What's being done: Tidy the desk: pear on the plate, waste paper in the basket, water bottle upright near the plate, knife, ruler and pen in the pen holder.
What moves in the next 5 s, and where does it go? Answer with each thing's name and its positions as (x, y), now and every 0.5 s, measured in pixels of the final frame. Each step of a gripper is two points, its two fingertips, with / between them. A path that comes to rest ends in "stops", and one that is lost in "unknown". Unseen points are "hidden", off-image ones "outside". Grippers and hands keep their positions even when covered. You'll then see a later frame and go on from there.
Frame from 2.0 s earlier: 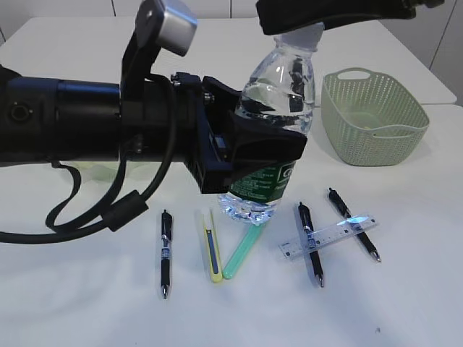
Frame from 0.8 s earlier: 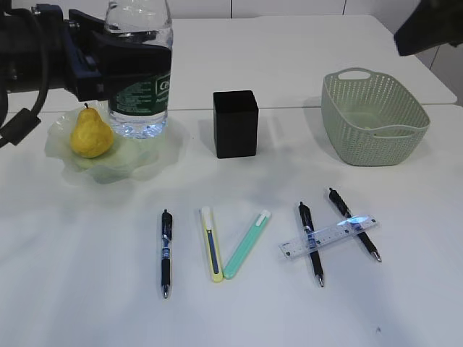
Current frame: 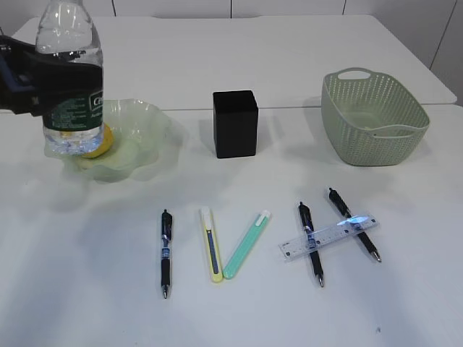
clear water bottle with green label: (71, 75) (88, 87) (103, 121) (114, 141) (125, 162) (132, 164) (132, 162) (129, 164) (124, 165) stops
robot's left gripper: (83, 61)/(100, 72) (99, 80)/(114, 90) (113, 113)/(127, 125) (119, 141)/(132, 153) (124, 163)/(137, 175) (138, 157)/(153, 168) (136, 155)/(153, 167) (135, 154)/(154, 169) (130, 137)/(153, 156) (115, 93)/(142, 113) (84, 46)/(117, 63)

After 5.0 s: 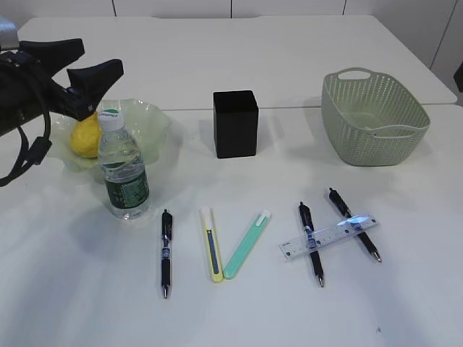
robot's left gripper: (88, 47)/(120, 65) (23, 61)/(60, 60) outside/(30, 89) outside outside/(23, 185) outside/(12, 178) outside/(3, 180) outside/(4, 174) outside/(6, 170) stops
robot's right gripper: outside outside (460, 84)/outside (447, 89)/outside (419, 94)/(459, 97) (344, 88)/(381, 88) (281, 119)/(317, 122) (252, 175)/(285, 183) (242, 199)/(272, 210) (240, 212)/(268, 223) (241, 217)/(268, 227)

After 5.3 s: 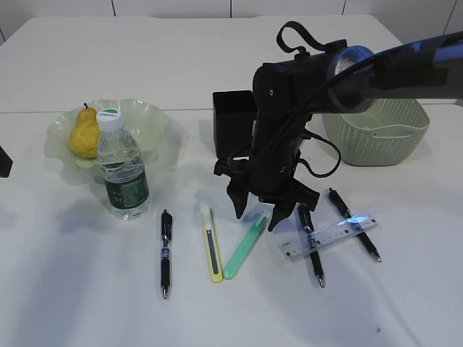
green utility knife: (247, 244) (247, 244) (246, 244) (245, 246) (249, 230) (257, 172) (259, 110) (247, 57) (235, 50) (227, 70) (226, 87)
robot's right gripper: (241, 216)/(268, 226) (240, 223)/(268, 233) (246, 224)/(265, 231) (251, 225)/(260, 228) (250, 224)/(259, 226) (249, 180)/(259, 181) (255, 85)/(264, 84) (229, 19)/(238, 17) (231, 16)/(239, 14) (218, 53)/(225, 51) (222, 72)/(229, 69)

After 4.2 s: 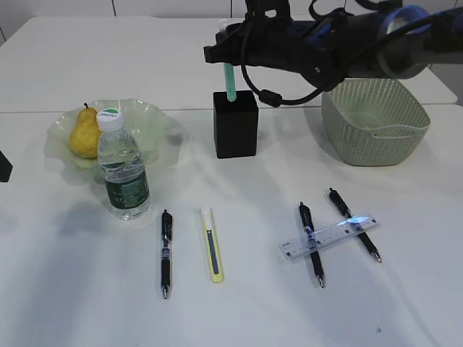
green utility knife: (228, 61) (227, 78) (226, 95) (224, 113) (224, 114) (224, 114) (224, 114) hidden (224, 114) hidden hidden
robot's right gripper: (224, 38)/(231, 36) (218, 64)/(225, 62) (220, 73)/(233, 70) (223, 52)/(240, 48) outside (247, 84)/(271, 84) (216, 116)/(242, 119) (201, 130)/(229, 132) (198, 144)/(234, 145) (194, 172)/(228, 171) (191, 209)/(222, 208)

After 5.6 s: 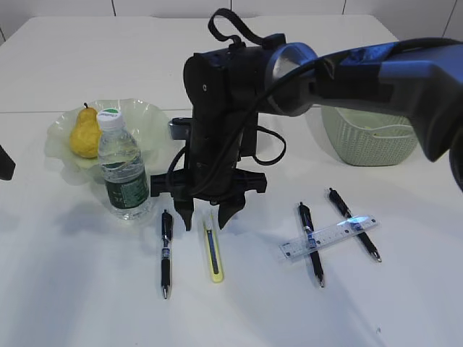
yellow utility knife: (211, 245) (211, 245) (211, 245) (211, 245) (215, 237) (219, 227) (263, 209) (293, 156) (268, 91) (253, 57) (246, 55)
robot's right gripper: (188, 224)/(217, 222) (195, 227)/(223, 223) (196, 227)/(224, 224) (200, 245)/(227, 241) (208, 247)/(218, 245) (213, 228)/(221, 226) (240, 209)/(248, 206) (305, 155)/(312, 153) (262, 90)/(269, 89) (245, 65)/(251, 63) (242, 56)/(248, 55)

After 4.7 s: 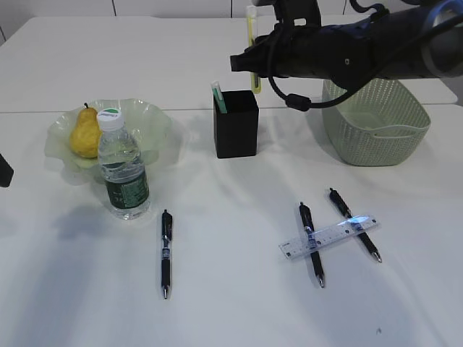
yellow utility knife: (254, 49) (242, 58) (238, 71) (237, 82) (235, 112) (236, 118) stops
robot's right gripper: (249, 58)/(255, 57) (239, 64)/(245, 63) (235, 77)/(240, 76) (233, 83)/(240, 81) (230, 83)/(242, 80) (231, 82)/(244, 79) (259, 47)/(274, 46) (305, 66)/(324, 66) (329, 91)/(347, 87) (339, 103)/(354, 92) (350, 130)/(357, 116)

